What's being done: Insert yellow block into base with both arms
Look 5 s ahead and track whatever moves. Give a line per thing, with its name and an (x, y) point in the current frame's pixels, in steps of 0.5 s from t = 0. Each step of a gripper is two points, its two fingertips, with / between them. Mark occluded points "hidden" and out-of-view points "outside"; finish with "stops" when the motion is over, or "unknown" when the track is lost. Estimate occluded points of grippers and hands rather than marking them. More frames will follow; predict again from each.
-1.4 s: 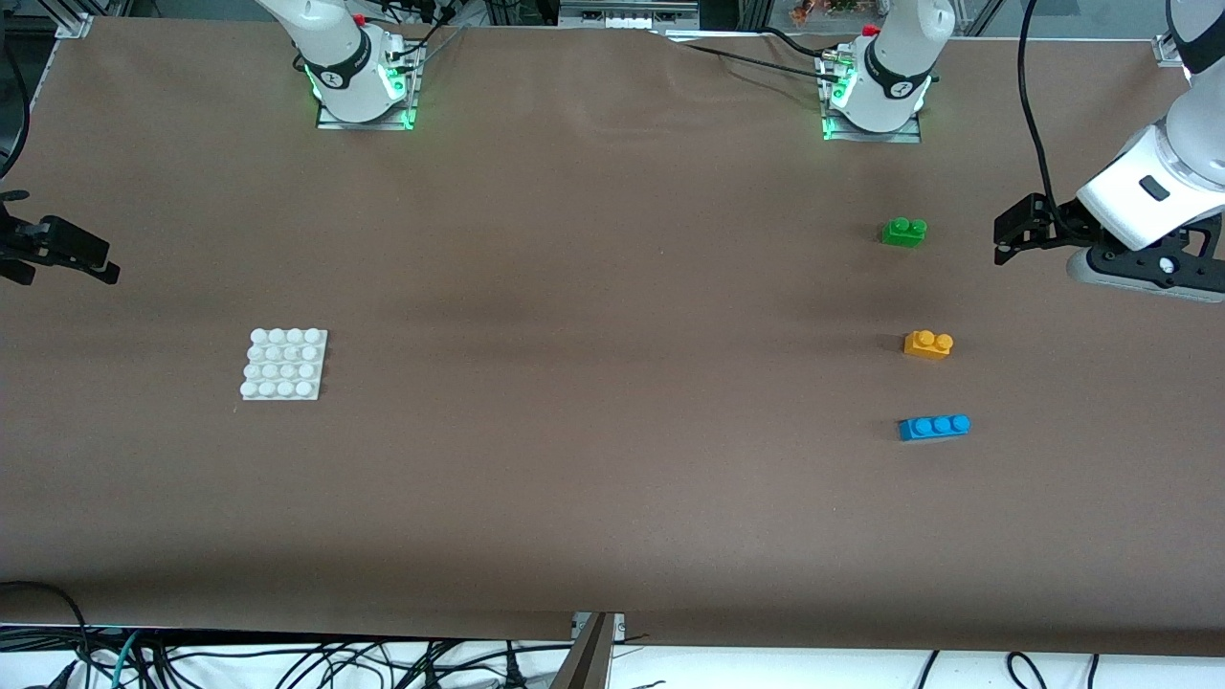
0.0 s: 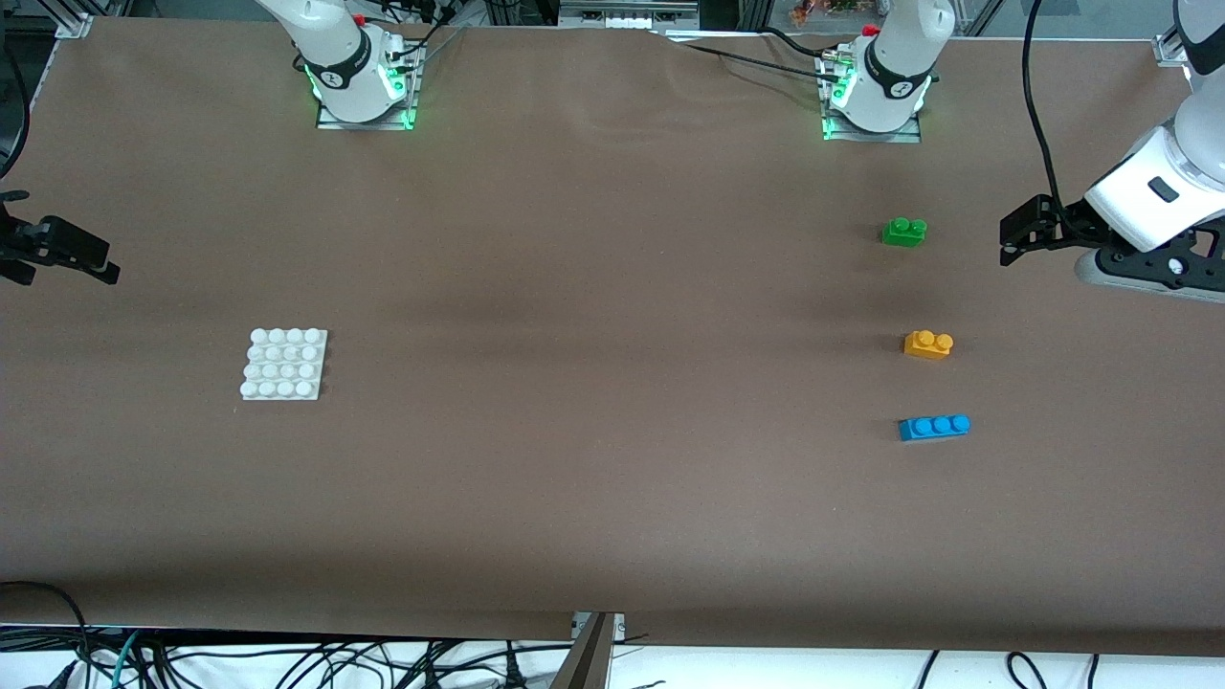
robot's right gripper: (34, 277)/(112, 276) (34, 277)/(112, 276) (34, 277)/(112, 276) (35, 277)/(112, 277) (76, 297)/(147, 297) (128, 333)/(190, 335) (190, 368)/(245, 369) (220, 362)/(270, 363) (238, 360)/(287, 362) stops

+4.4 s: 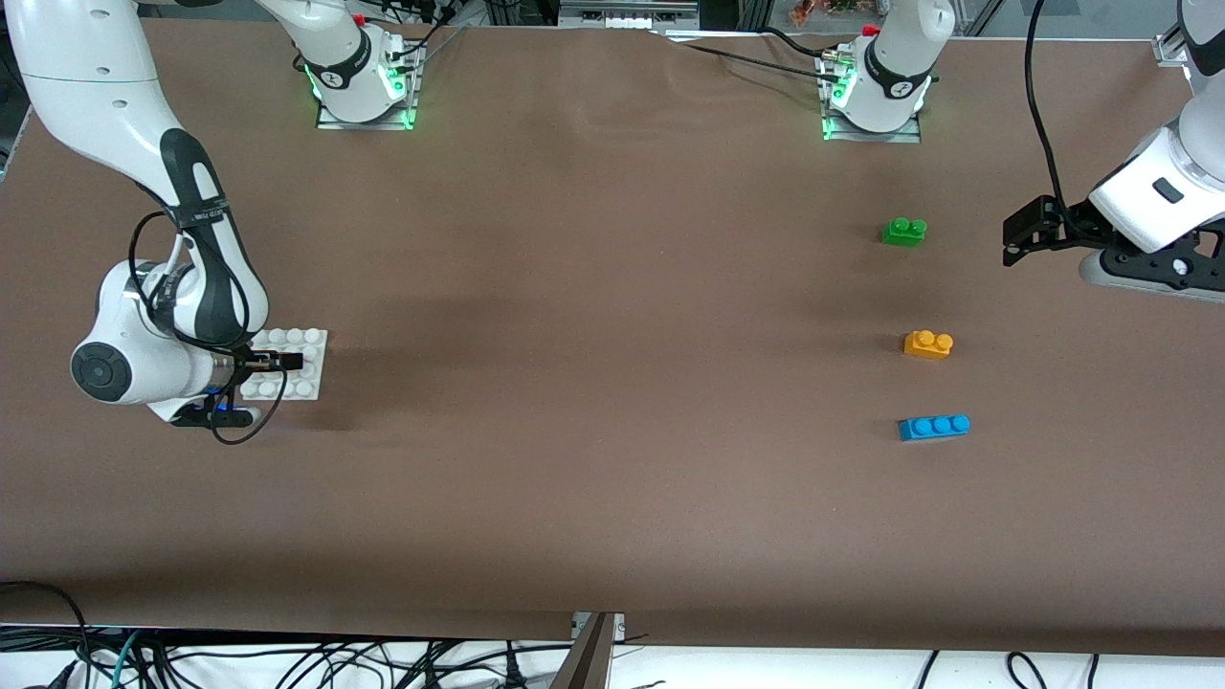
white studded base: (285, 364) (285, 364) (285, 364) (292, 366) (326, 370) (386, 372) (449, 367) (473, 365) stops
robot's right gripper: (247, 357)/(296, 358) (244, 358)/(293, 359) (246, 357)/(295, 359) (247, 359)/(296, 359) (284, 371)/(333, 367) (346, 375)/(395, 372) (422, 364)/(471, 361) (482, 351)/(531, 346) (445, 378)/(495, 370) (433, 378)/(482, 371) (434, 378)/(483, 371)

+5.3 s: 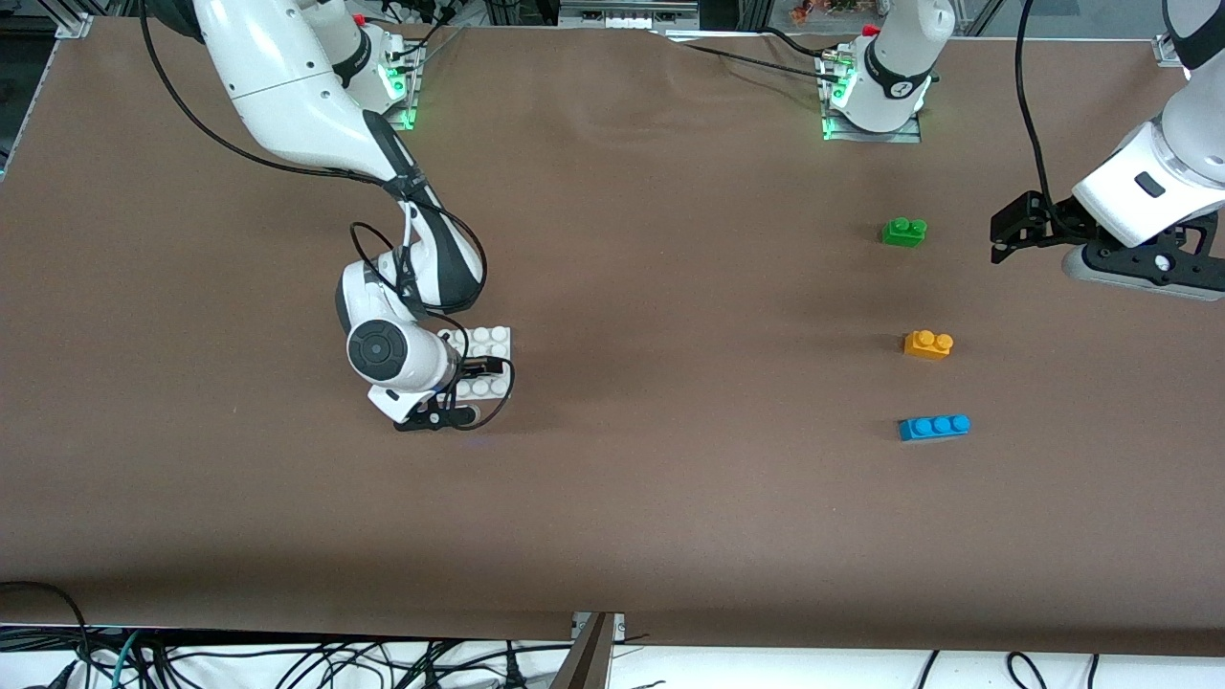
white studded base: (473, 364) (492, 358) (522, 352) (553, 349) (578, 345) (591, 340) stops
robot's right gripper: (435, 377)/(484, 371) (455, 367)/(504, 364) (483, 361)/(532, 360) (518, 358)/(566, 359) (549, 353)/(598, 351) (564, 350)/(612, 346) (554, 370)/(604, 366) (479, 405)/(536, 401) (379, 412)/(443, 411) (237, 402)/(308, 402) (55, 358)/(132, 364)

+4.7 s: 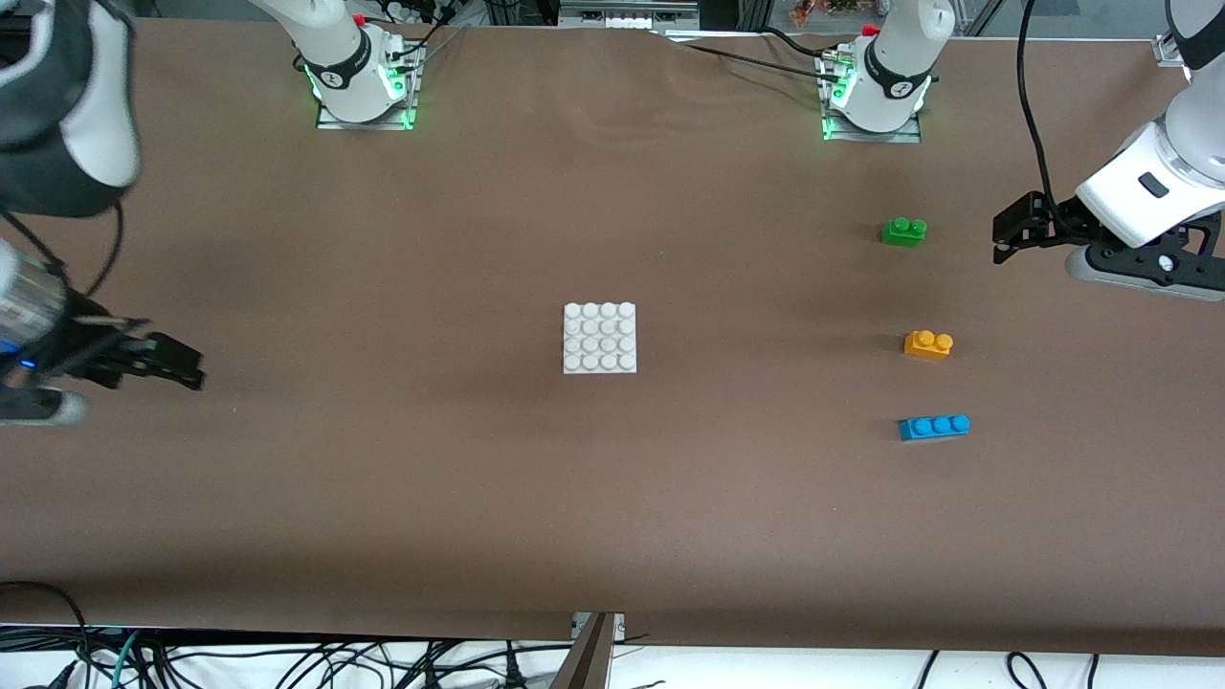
robot's left gripper: (999, 256)/(1080, 270) (999, 256)/(1080, 270) (999, 256)/(1080, 270) (999, 256)/(1080, 270) (1000, 256)/(1081, 270) (1002, 257)/(1083, 270) (1001, 261)/(1080, 273) (978, 297)/(1049, 308) (942, 322)/(1002, 329) (927, 319)/(981, 324) (916, 323)/(967, 327)
robot's right gripper: (119, 380)/(195, 382) (17, 328)/(95, 335) (41, 276)/(112, 284) (30, 271)/(109, 272) stops

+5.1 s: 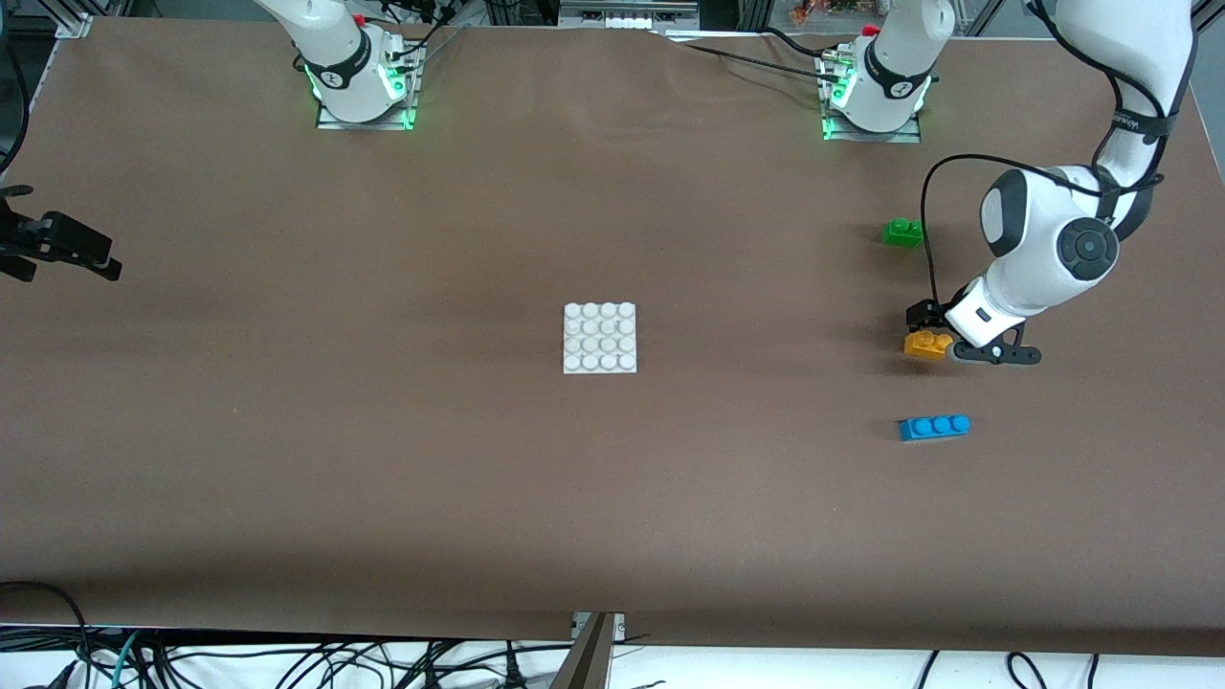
yellow block: (928, 344) (928, 344) (928, 344) (928, 344) (930, 345) (935, 348) (870, 340) (772, 330) (667, 320) (611, 312) (605, 314)
robot's left gripper: (913, 327)/(964, 331) (906, 333)/(956, 337) (908, 337)/(957, 341) (907, 339)/(956, 344) (910, 341)/(947, 345) (917, 344)/(952, 347) (872, 336)/(910, 341) (754, 326)/(791, 329) (636, 314)/(672, 311) (587, 309)/(622, 304) (581, 312)/(616, 306)

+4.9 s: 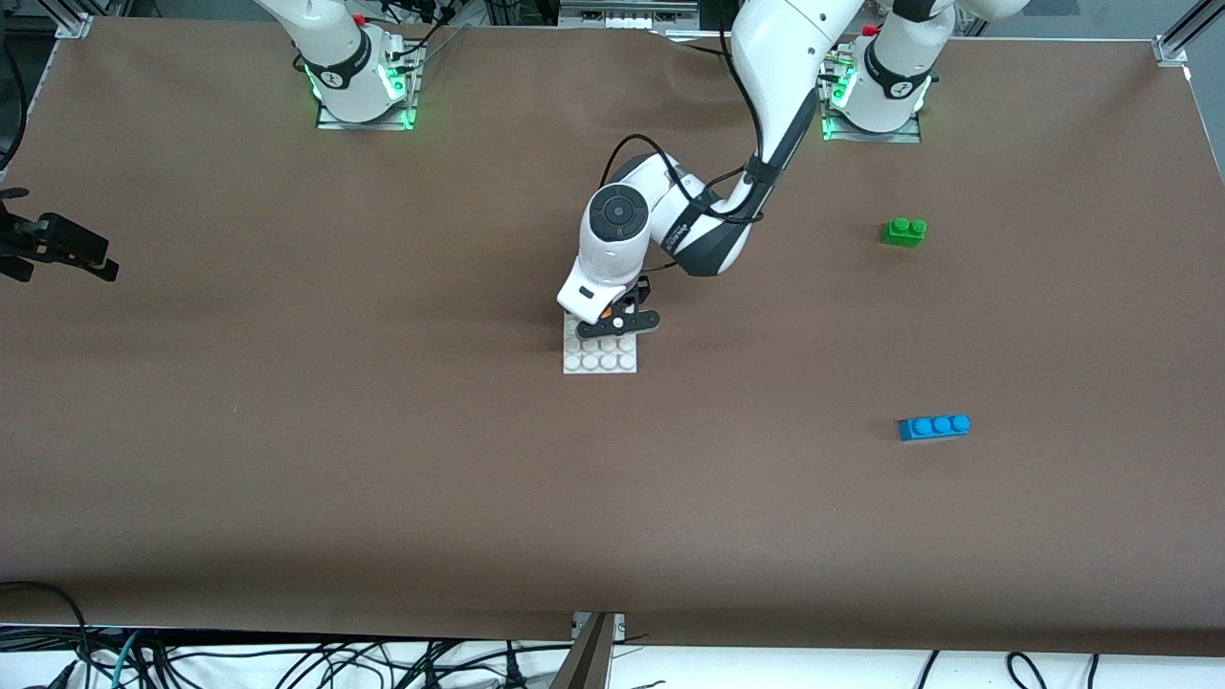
robot's left gripper: (583, 311)/(617, 306) (583, 316)/(618, 311) (580, 320)/(615, 316) (580, 320)/(615, 316) (582, 319)/(617, 315) (568, 317)/(617, 311) (603, 318)/(659, 306) (721, 289)/(786, 278) (894, 241)/(962, 237) (1008, 233)/(1085, 227) (1033, 234)/(1110, 227)

